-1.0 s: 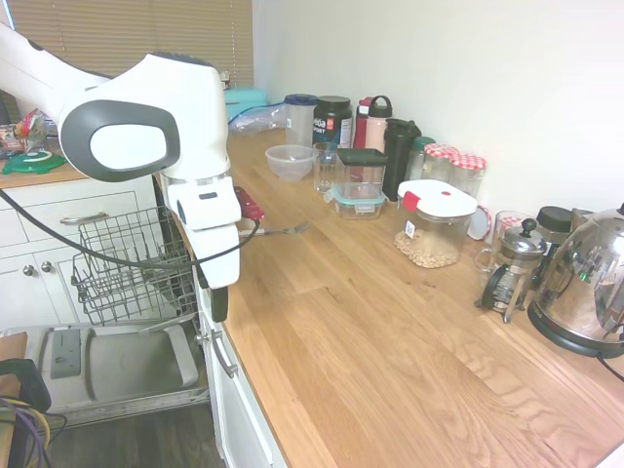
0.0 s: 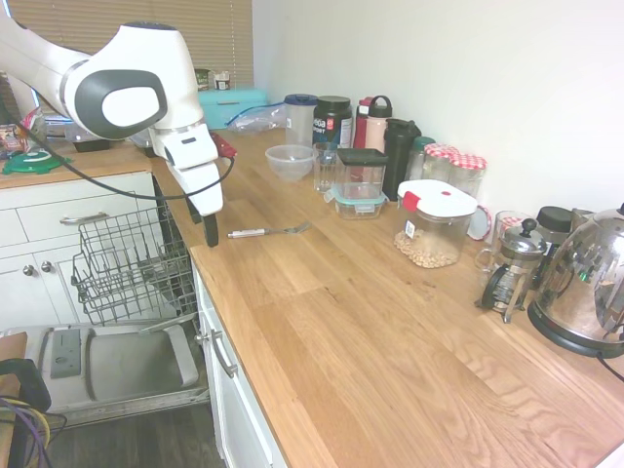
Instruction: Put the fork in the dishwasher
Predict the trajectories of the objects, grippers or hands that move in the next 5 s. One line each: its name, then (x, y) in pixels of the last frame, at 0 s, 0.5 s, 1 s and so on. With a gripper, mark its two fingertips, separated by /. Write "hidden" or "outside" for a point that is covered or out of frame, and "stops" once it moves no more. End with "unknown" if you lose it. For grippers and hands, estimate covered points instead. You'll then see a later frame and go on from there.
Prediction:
metal fork with white handle: (269, 231) (269, 231) (269, 231) (269, 231) (271, 232) (274, 233) (232, 224) (179, 222) (105, 240) (82, 251) (97, 264)
white robot gripper with black fingers: (213, 246)/(197, 222) (231, 227)/(220, 208) (236, 229)/(230, 210) (244, 235)/(242, 217) (249, 237)/(248, 228) (251, 238)/(251, 232) (211, 231)/(210, 225) (158, 231)/(157, 225) (93, 248)/(93, 242) (71, 257)/(74, 253) (83, 268)/(87, 266)

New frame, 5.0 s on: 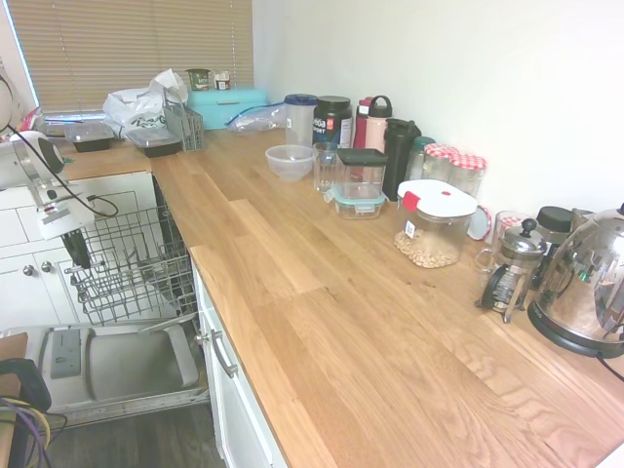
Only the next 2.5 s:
metal fork with white handle: (97, 264) (130, 264) (139, 267) (140, 270) stops
white robot gripper with black fingers: (83, 268)/(87, 266) (115, 266)/(119, 265) (125, 268)/(129, 267) (120, 262)/(128, 260) (113, 252)/(124, 250) (106, 243)/(121, 239)

